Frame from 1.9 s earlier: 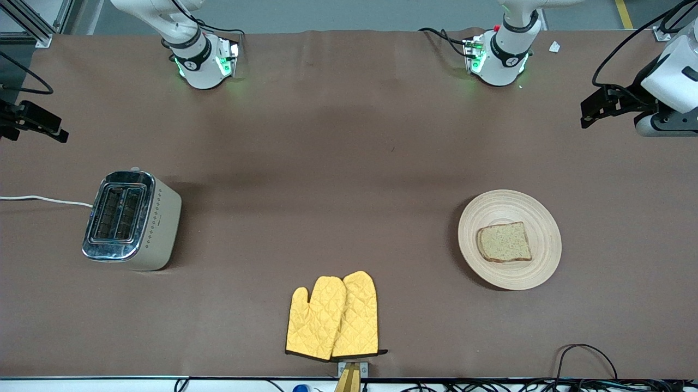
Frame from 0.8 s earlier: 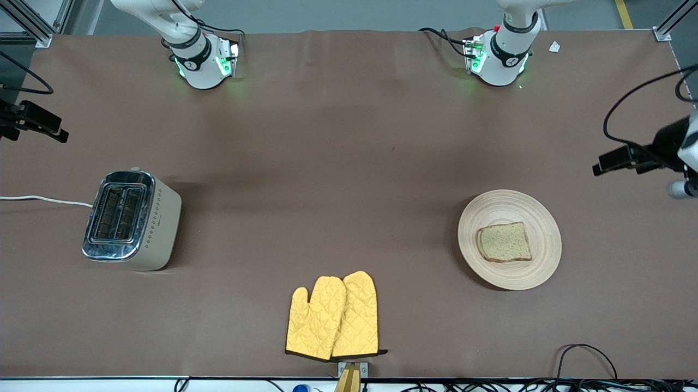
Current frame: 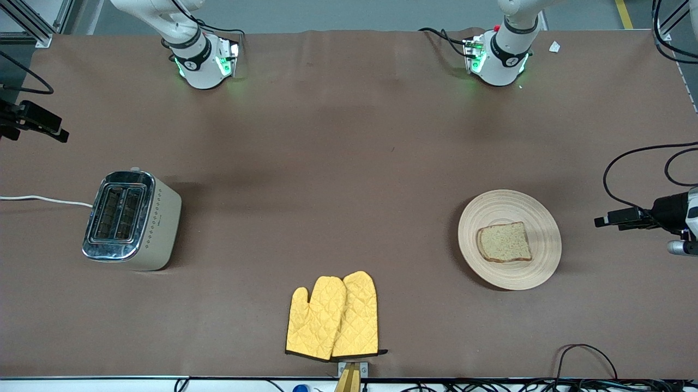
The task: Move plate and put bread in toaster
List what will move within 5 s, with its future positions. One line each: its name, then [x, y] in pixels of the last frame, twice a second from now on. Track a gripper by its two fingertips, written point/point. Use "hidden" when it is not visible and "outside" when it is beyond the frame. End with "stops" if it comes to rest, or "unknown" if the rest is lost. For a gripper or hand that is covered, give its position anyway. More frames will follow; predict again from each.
round wooden plate: [509, 240] [509, 240] [509, 240] [509, 240] [508, 240] [491, 236] [435, 231] [375, 226] [337, 217] [326, 210] [321, 208]
slice of bread: [504, 242] [504, 242] [504, 242] [504, 242] [503, 242] [485, 239] [428, 235] [370, 229] [332, 220] [321, 214] [317, 211]
robot's left gripper: [597, 224]/[618, 227] [572, 234]/[582, 239] [554, 238]/[559, 243] [551, 239]/[554, 242] [551, 240]/[552, 241] [536, 242]/[536, 243] [482, 243]/[483, 244] [415, 238]/[416, 239] [376, 225]/[377, 225] [368, 217]/[369, 218] [362, 215]/[363, 216]
robot's right gripper: [20, 139]/[65, 141] [20, 139]/[65, 141] [20, 139]/[65, 140] [20, 139]/[65, 140] [20, 138]/[65, 140] [20, 138]/[66, 140] [20, 138]/[66, 140] [20, 138]/[66, 140] [20, 139]/[65, 141] [31, 144]/[75, 146] [104, 176]/[143, 175]

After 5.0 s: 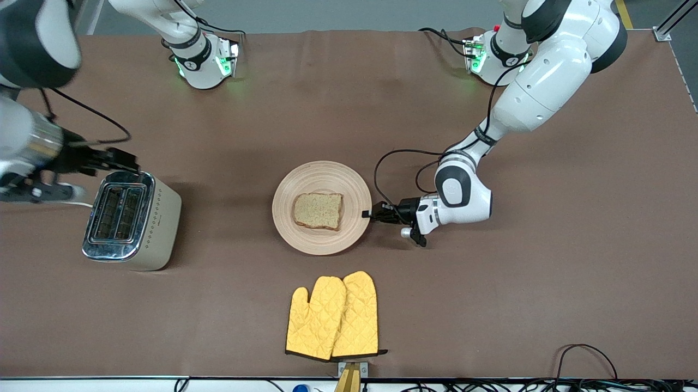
slice of bread: [317, 211] [317, 211] [317, 211] [317, 211] [317, 212] [294, 211] [264, 208] [216, 210] [167, 212] [117, 214] [118, 217]
robot's left gripper: [362, 215]/[363, 216] [374, 230]/[383, 236] [432, 252]/[446, 257] [480, 251]/[500, 253] [517, 226]/[550, 224] [572, 176]/[618, 172] [592, 161]/[641, 154] [586, 138]/[634, 132] [575, 136]/[621, 130] [571, 136]/[617, 131] [567, 134]/[613, 129]
robot's right gripper: [96, 173]/[136, 172] [197, 205]/[230, 206] [267, 215]/[292, 216] [281, 219]/[301, 220] [290, 220]/[301, 220] [292, 216]/[293, 216] [243, 211]/[244, 211] [148, 215]/[150, 215] [73, 217]/[75, 216] [59, 215]/[61, 215] [73, 214]/[75, 214]

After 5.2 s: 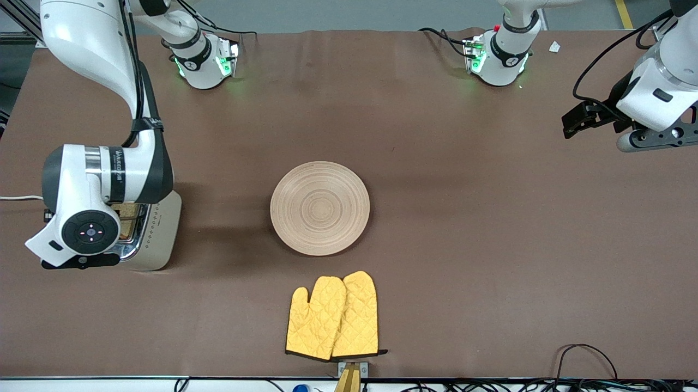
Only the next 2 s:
robot's right gripper: [80, 213]/[82, 214] [97, 217]/[103, 217] [90, 218]/[127, 220] [53, 196]/[99, 195] [9, 168]/[56, 167]

